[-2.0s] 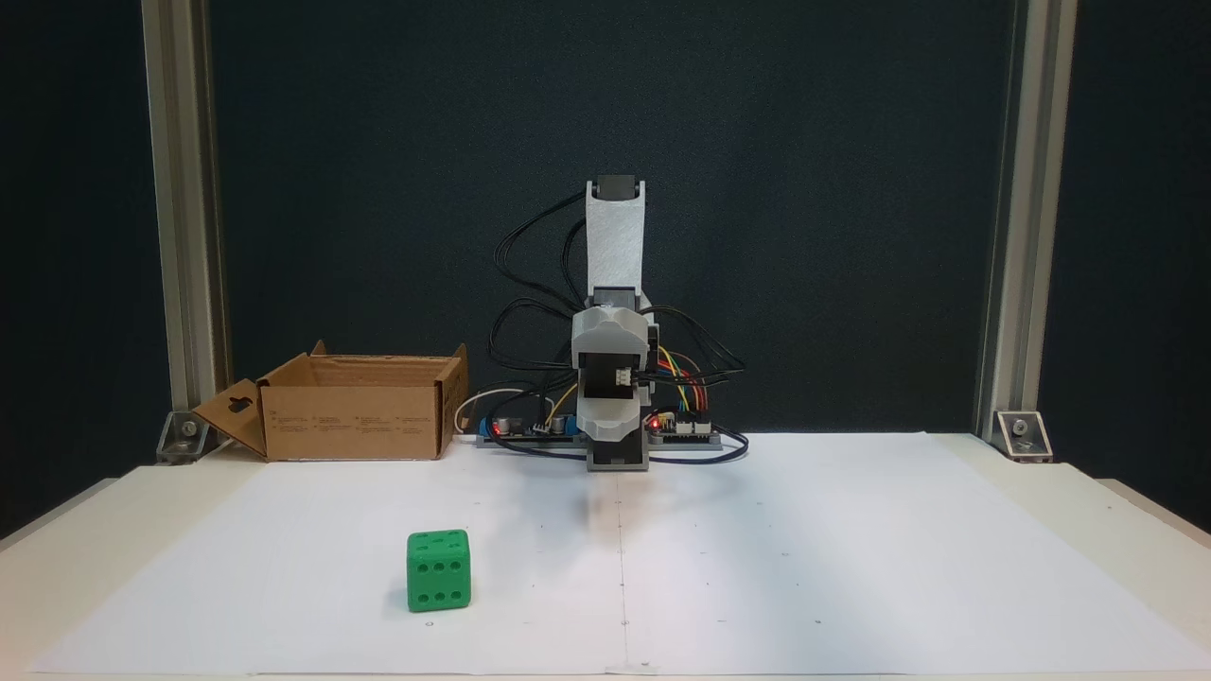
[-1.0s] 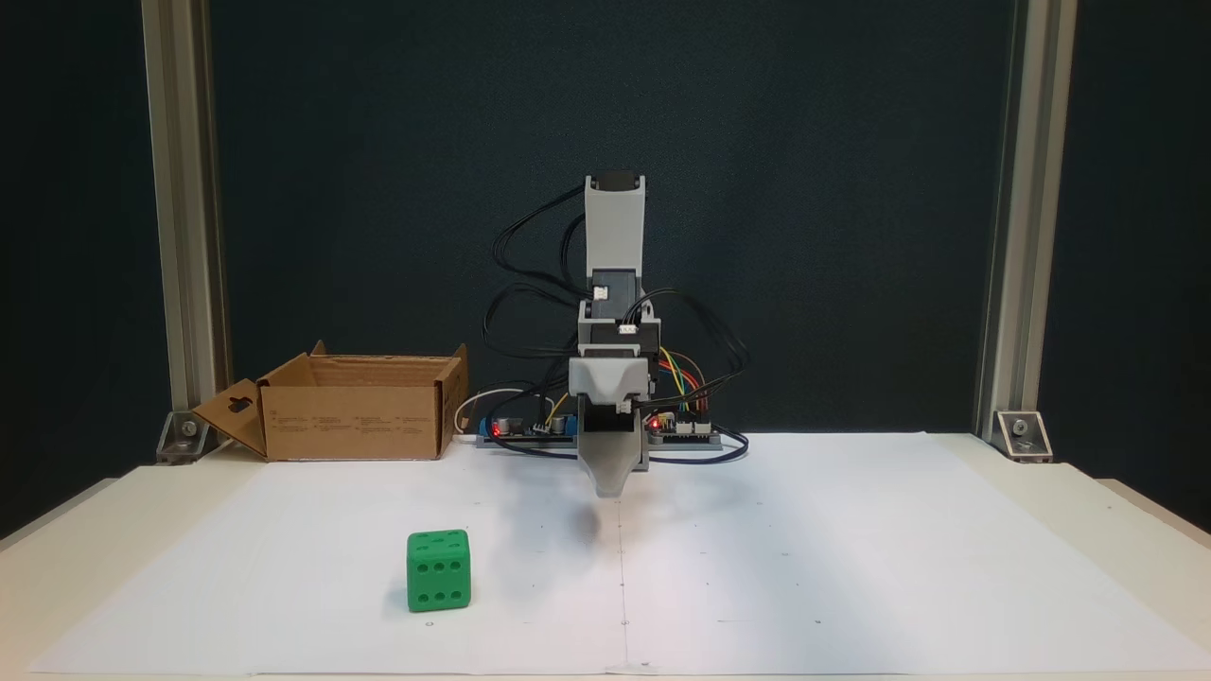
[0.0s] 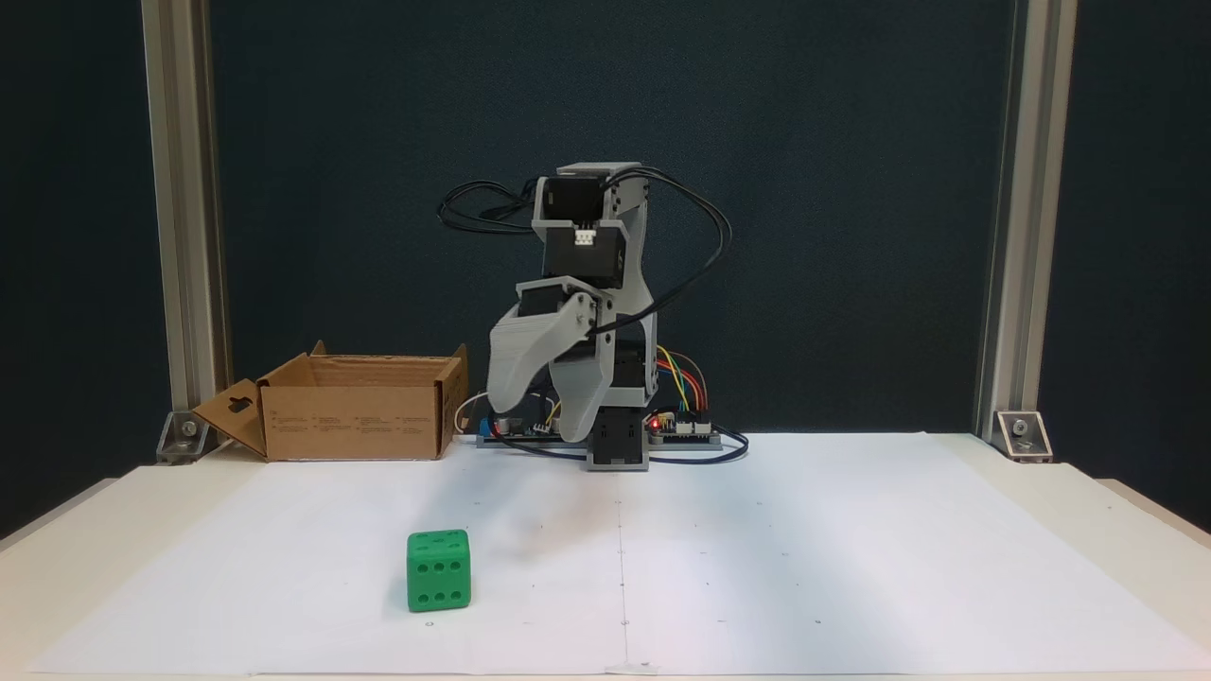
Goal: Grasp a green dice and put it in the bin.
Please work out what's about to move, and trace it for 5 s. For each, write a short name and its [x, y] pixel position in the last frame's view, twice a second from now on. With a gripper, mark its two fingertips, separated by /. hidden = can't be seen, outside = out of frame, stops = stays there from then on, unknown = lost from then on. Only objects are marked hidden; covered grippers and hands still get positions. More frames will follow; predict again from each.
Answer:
gripper: [574, 397]/[559, 427] [559, 350]/[527, 389] [522, 372]/[492, 403] [506, 412]/[475, 439] [498, 412]/[469, 438] [490, 425]/[464, 442] [472, 461]/[453, 465] [473, 493]/[455, 490] [477, 496]/[452, 492] [480, 517]/[451, 510] [479, 528]/[449, 520]

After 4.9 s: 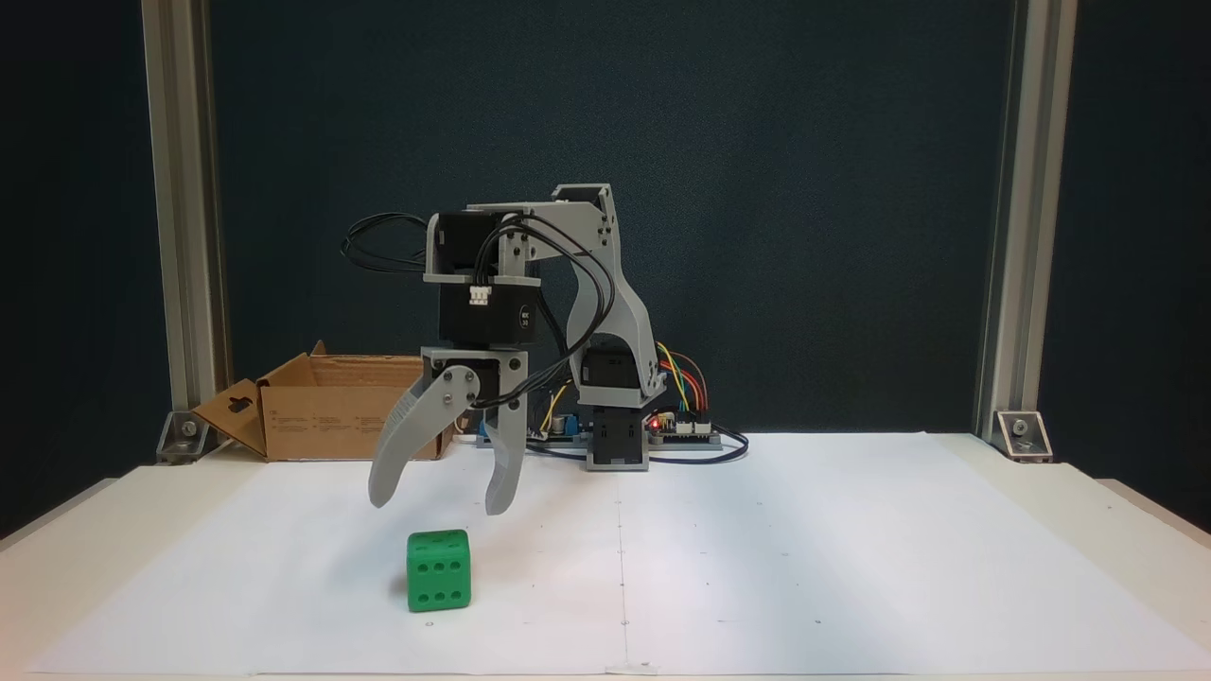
green dice: [439, 569] [439, 569] [439, 569] [453, 568] [434, 517] [366, 448] [263, 363] [301, 297] [369, 308] hidden hidden
gripper: [481, 518]/[451, 511] [466, 568]/[440, 553] [479, 599]/[452, 581] [468, 597]/[453, 586] [440, 564]/[429, 557] [398, 429]/[389, 436] [220, 364]/[244, 380] [247, 280]/[273, 300] [331, 310]/[351, 322] [318, 325]/[358, 343] [183, 154]/[231, 224]

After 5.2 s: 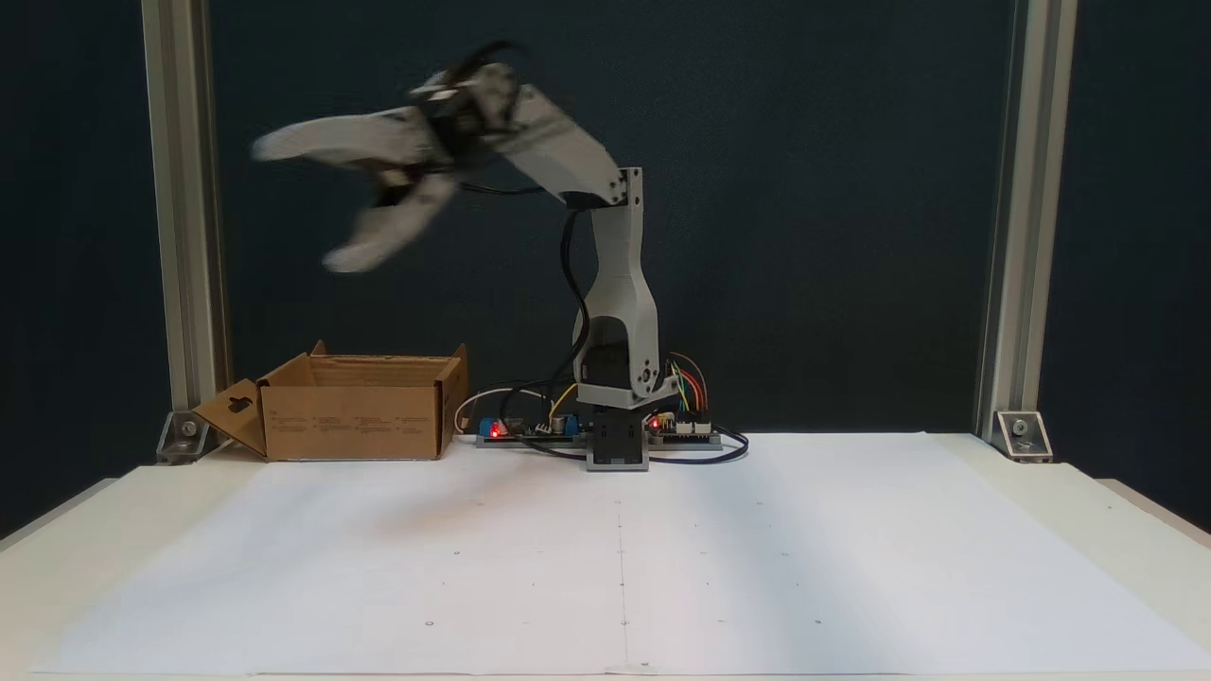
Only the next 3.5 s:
gripper: [243, 103]/[290, 197] [613, 15]/[615, 135] [612, 64]/[613, 164] [613, 76]/[614, 167] [613, 143]/[614, 235] [609, 211]/[609, 302] [597, 235]/[598, 322] [609, 249]/[609, 335]

